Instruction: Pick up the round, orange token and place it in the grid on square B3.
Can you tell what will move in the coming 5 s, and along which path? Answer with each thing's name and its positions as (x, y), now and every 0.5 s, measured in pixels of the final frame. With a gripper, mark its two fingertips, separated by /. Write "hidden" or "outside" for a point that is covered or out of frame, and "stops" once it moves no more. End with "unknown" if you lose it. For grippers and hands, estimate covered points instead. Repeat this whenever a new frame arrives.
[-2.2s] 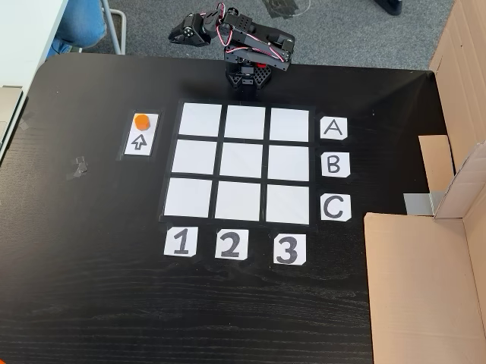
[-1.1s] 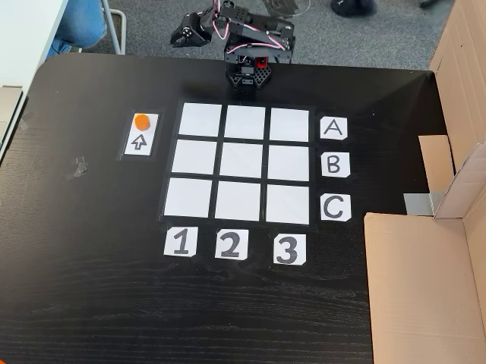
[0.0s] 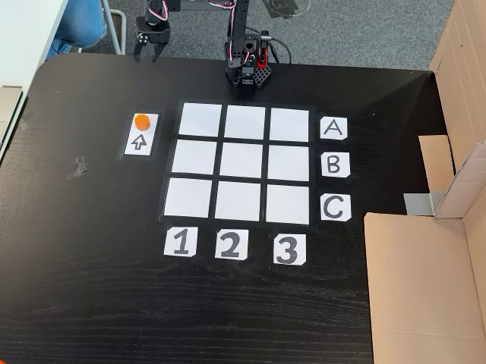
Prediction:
round orange token: (142, 121) (142, 121) (142, 121) (142, 121) (142, 121) (142, 121) (142, 121) (141, 120) (138, 112) (166, 109) (230, 120)
gripper: (152, 62)/(143, 62) (153, 69)/(107, 78) (147, 81)/(105, 100) (147, 93)/(110, 118) (147, 102)/(116, 133) (149, 110)/(120, 141) (148, 116)/(127, 140) (148, 119)/(143, 125) (136, 105)/(130, 110) (173, 108)/(172, 113) (239, 119)/(242, 124)

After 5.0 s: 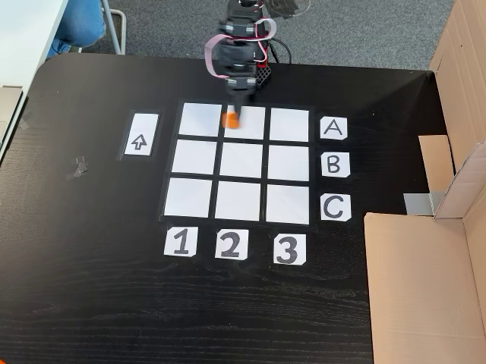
round orange token: (230, 120) (253, 135) (276, 150) (285, 156) stops
gripper: (239, 119)/(242, 124) (277, 127)/(281, 132) (280, 145)/(284, 152) (285, 150)/(289, 157) (285, 148)/(299, 172) (279, 132)/(291, 141) (186, 97)/(181, 89) (163, 54)/(163, 54) (164, 50)/(164, 50) stops

